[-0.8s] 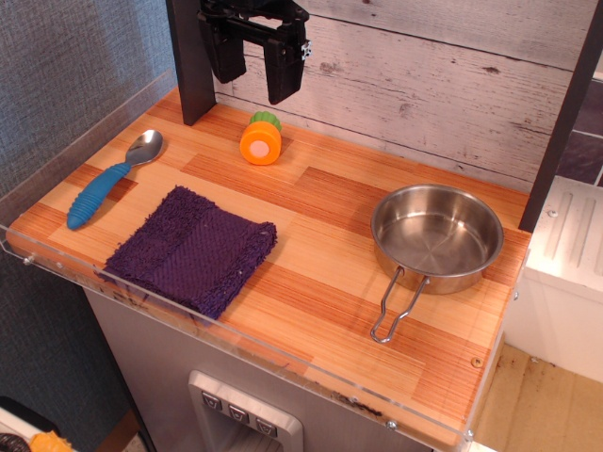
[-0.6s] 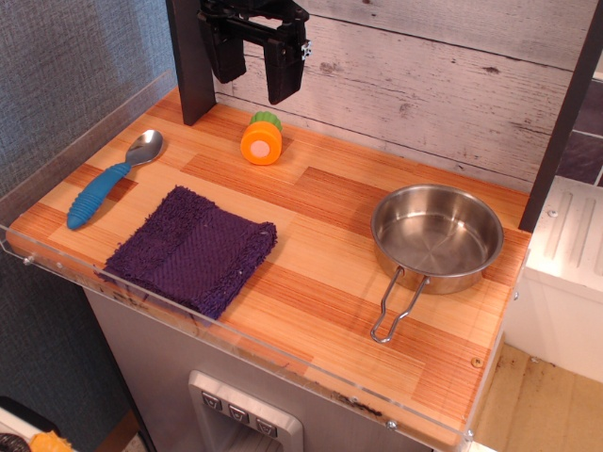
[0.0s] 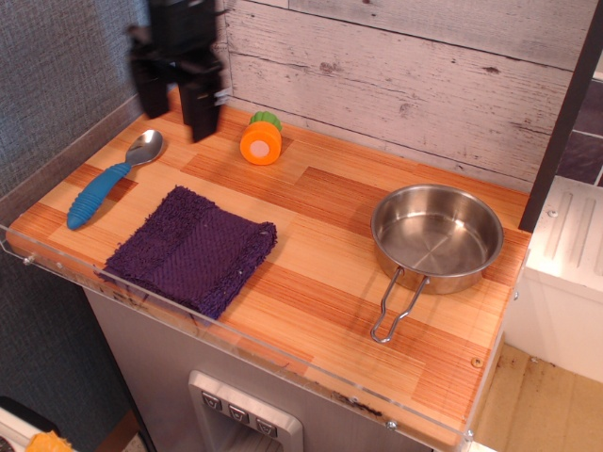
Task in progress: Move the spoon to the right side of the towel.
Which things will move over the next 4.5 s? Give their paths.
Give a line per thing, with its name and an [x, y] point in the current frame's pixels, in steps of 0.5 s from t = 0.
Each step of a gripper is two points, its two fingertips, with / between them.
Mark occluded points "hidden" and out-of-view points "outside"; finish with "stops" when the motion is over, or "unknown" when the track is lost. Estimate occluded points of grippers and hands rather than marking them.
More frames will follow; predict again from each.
blue-handled spoon: [114, 177] [114, 177] [114, 177] [114, 177] [113, 176] [130, 122] [240, 157] [318, 215] [324, 245] [318, 258]
black robot gripper: [156, 116]/[203, 138] [76, 158]/[125, 181] [59, 193]/[112, 214] [67, 198]/[106, 214] [75, 203]/[101, 215] [84, 150]/[113, 164] [191, 189]/[224, 203] [275, 249]/[310, 262] [284, 278]/[318, 291] [267, 280]/[322, 301]

